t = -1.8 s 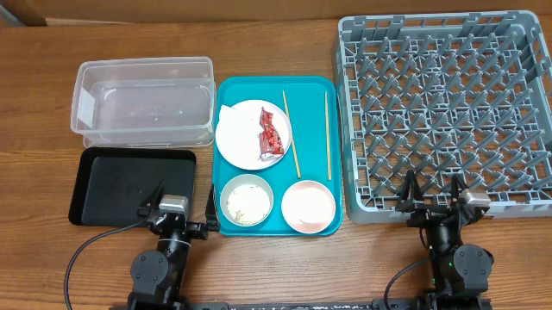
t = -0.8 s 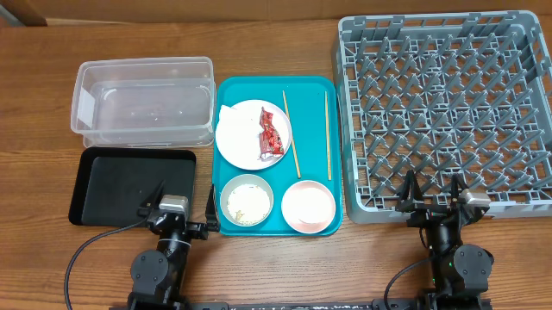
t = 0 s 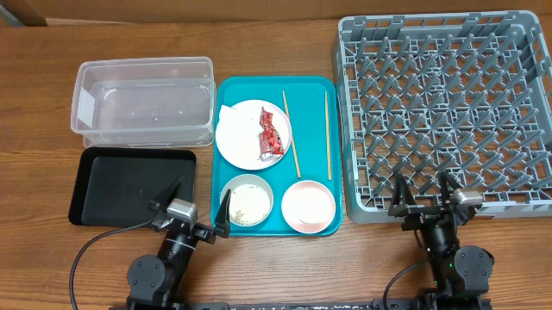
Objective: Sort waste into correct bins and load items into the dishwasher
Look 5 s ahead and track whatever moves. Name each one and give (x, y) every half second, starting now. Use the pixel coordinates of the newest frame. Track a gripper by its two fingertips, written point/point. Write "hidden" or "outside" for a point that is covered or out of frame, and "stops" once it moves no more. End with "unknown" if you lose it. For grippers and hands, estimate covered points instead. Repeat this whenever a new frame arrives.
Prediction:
white cup: (309, 205) (309, 205) (309, 205) (309, 205) (302, 185) (303, 158) (308, 157) (324, 166) (350, 177) (376, 189) (379, 187)
robot's left gripper: (184, 176)/(228, 191) (183, 166)/(229, 179) (251, 167)/(282, 171) (286, 198)/(305, 202) (287, 196)/(287, 196) (280, 150)/(280, 150) (296, 161)/(296, 161) (286, 168)/(294, 164) (265, 167)/(280, 165) (249, 176)/(267, 173) (259, 190)/(282, 193)
robot's right gripper: (397, 175)/(439, 172) (407, 178)/(453, 172) (392, 169)/(434, 169) (389, 173)/(428, 177) (389, 173)/(428, 177) (360, 172)/(385, 155) (312, 181)/(317, 159) (343, 164)/(356, 156) (394, 186)/(421, 197) (370, 187)/(411, 202) (384, 142)/(428, 156)

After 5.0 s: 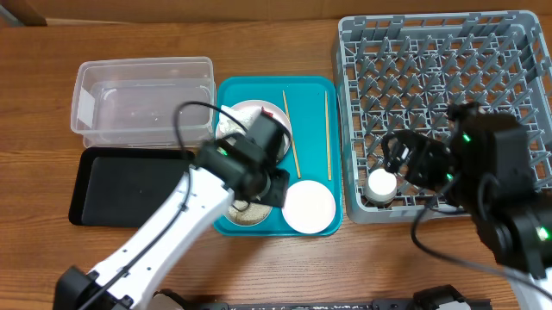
grey bowl: (247, 200) (247, 200) (216, 193) (186, 186) (171, 173) (160, 162) (166, 159) (172, 172) (203, 188) (241, 194) (252, 199)
white rice: (248, 204) (248, 204) (212, 201) (176, 197) (164, 198) (159, 194) (160, 195) (159, 195) (158, 191) (155, 185) (155, 185)
robot's left gripper: (259, 190)/(282, 193) (260, 207)/(273, 208) (264, 207)/(264, 207) (209, 172)/(209, 172) (172, 160)/(172, 160) (161, 151)/(161, 151) (163, 149)/(163, 149) (173, 160)/(173, 160) (224, 178)/(224, 178) (265, 191)/(265, 191) (246, 186)/(264, 185)
robot's right gripper: (384, 142)/(428, 156) (385, 154)/(429, 168) (384, 153)/(428, 167) (384, 155)/(428, 169) stops

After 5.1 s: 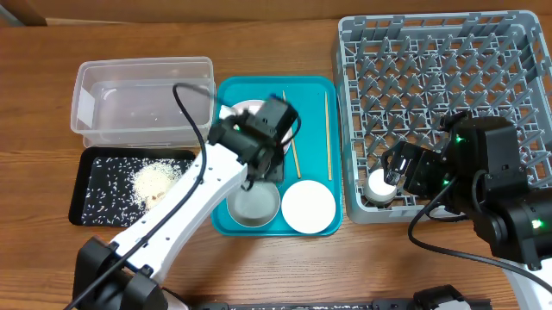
red wrapper: hidden (270, 135) hidden (266, 136) (266, 137) (264, 134) (232, 122) (190, 106) (186, 103) stops
robot's left gripper: (244, 169)/(273, 170) (256, 132)/(287, 134) (268, 156)/(268, 156) (235, 105)/(250, 103) (259, 145)/(279, 146) (266, 154)/(266, 154) (211, 104)/(212, 104) (198, 111)/(223, 107) (230, 138)/(250, 141) (243, 123)/(243, 123) (228, 109)/(256, 111)
robot's right gripper: (384, 158)/(429, 173) (384, 159)/(429, 174) (384, 162)/(430, 177) (384, 162)/(430, 177) (385, 165)/(430, 180) stops

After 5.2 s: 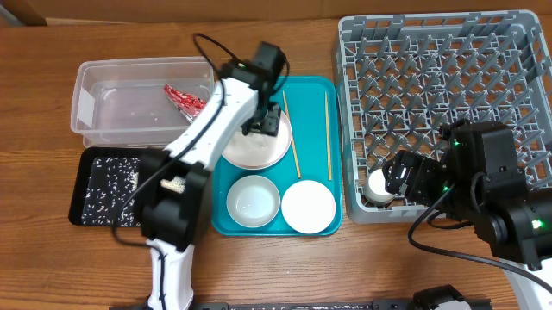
crumpled white napkin: (245, 131) hidden hidden hidden (151, 117) stops
robot's left gripper: (239, 126)/(266, 130) (246, 147)/(246, 147) (194, 86)/(194, 86) (161, 111)/(193, 106) (138, 137)/(197, 136) (134, 142)/(195, 141) (122, 128)/(186, 128) (143, 162)/(197, 164) (170, 177)/(216, 183) (177, 182)/(221, 188) (177, 182)/(221, 189)
robot's right gripper: (385, 169)/(431, 184) (385, 169)/(431, 184) (385, 169)/(431, 184) (385, 165)/(430, 180) (384, 157)/(429, 171) (384, 157)/(429, 171) (384, 157)/(429, 171) (384, 157)/(429, 171) (384, 157)/(428, 171) (384, 157)/(428, 171) (378, 143)/(420, 155)

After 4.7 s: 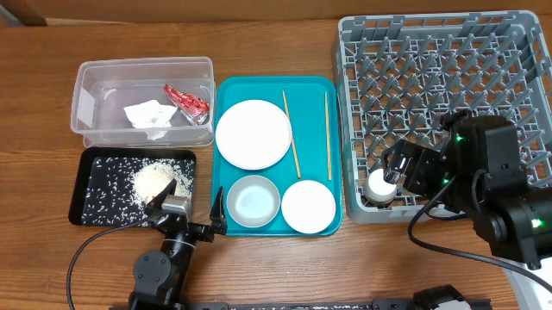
pink bowl: (308, 207) (308, 207) (308, 207) (306, 206) (303, 204) (303, 203) (305, 188) (308, 169) (385, 118) (459, 96) (479, 104)
robot's right gripper: (384, 157)/(428, 171) (343, 169)/(379, 175) (311, 209)/(339, 221) (314, 211)/(331, 222) (319, 213)/(336, 220) (304, 181)/(330, 172) (316, 190)/(327, 183) (325, 171)/(325, 171) (416, 130)/(416, 130) (488, 114)/(488, 114) (493, 122)/(494, 122)

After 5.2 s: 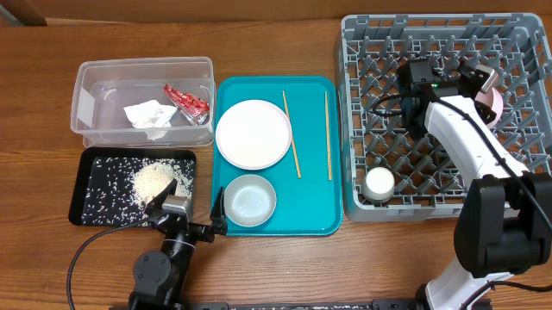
grey bowl: (249, 200) (249, 200) (249, 200) (249, 200) (249, 200) (261, 186) (292, 153) hidden (535, 108) (499, 108) hidden
pink bowl: (482, 105) (490, 106) (468, 109) hidden (426, 123) stops
robot's right gripper: (494, 119)/(494, 119) (504, 120)/(505, 120) (474, 127)/(480, 128) (430, 136)/(439, 137) (268, 174)/(287, 170) (279, 212)/(287, 212) (333, 148)/(333, 148) (512, 92)/(513, 92) (540, 127)/(540, 127) (498, 129)/(508, 132) (480, 119)/(505, 128)

